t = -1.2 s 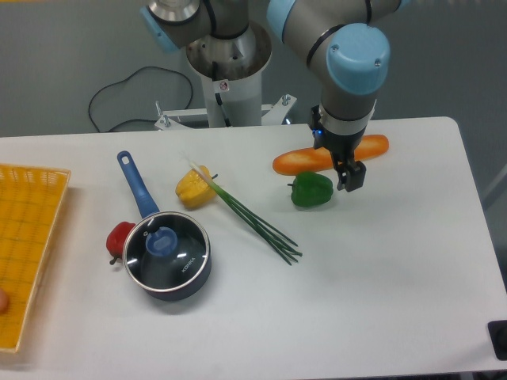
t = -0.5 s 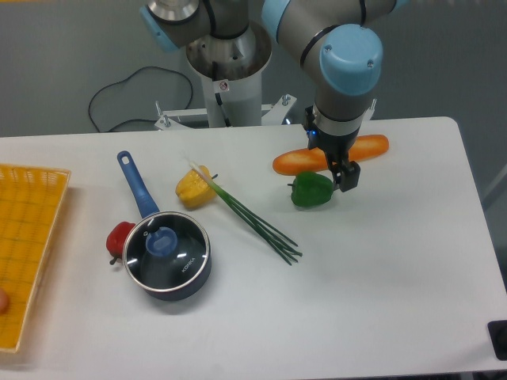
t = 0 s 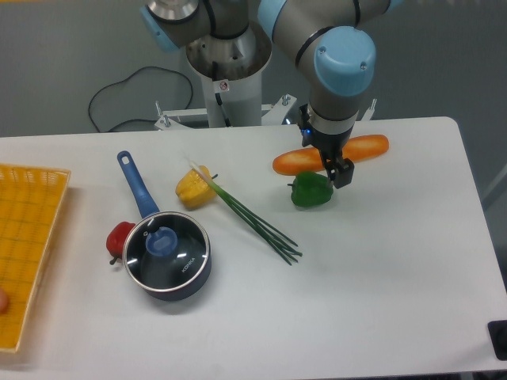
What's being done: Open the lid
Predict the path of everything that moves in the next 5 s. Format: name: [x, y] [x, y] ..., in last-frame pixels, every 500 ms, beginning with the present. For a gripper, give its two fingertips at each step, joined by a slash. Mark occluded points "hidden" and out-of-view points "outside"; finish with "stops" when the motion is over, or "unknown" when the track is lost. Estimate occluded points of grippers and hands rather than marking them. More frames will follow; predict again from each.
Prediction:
gripper: [330, 182]/[308, 145] [316, 186]/[287, 153] [286, 196]/[251, 168] [248, 206]/[211, 180] [216, 229]/[185, 200] [190, 256]/[169, 220] [176, 267]/[157, 230] [175, 262]/[157, 226] [174, 262]/[155, 226] stops

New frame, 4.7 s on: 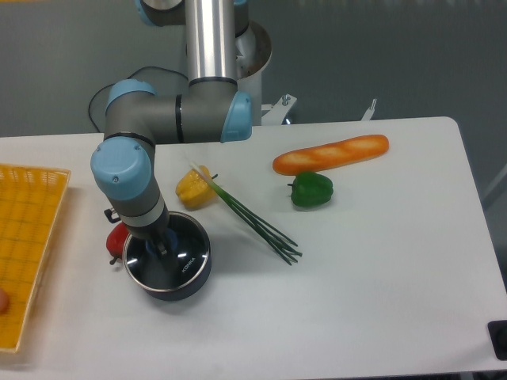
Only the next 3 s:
glass pot lid with blue knob: [166, 251] [166, 251] [166, 251] [171, 250] [192, 245] [213, 241] [229, 237]
gripper: [169, 262]/[151, 226] [170, 262]/[152, 226] [169, 259]/[155, 231] [167, 257]/[157, 236] [175, 250]/[164, 230] [204, 249]/[191, 229] [241, 238]/[227, 218]

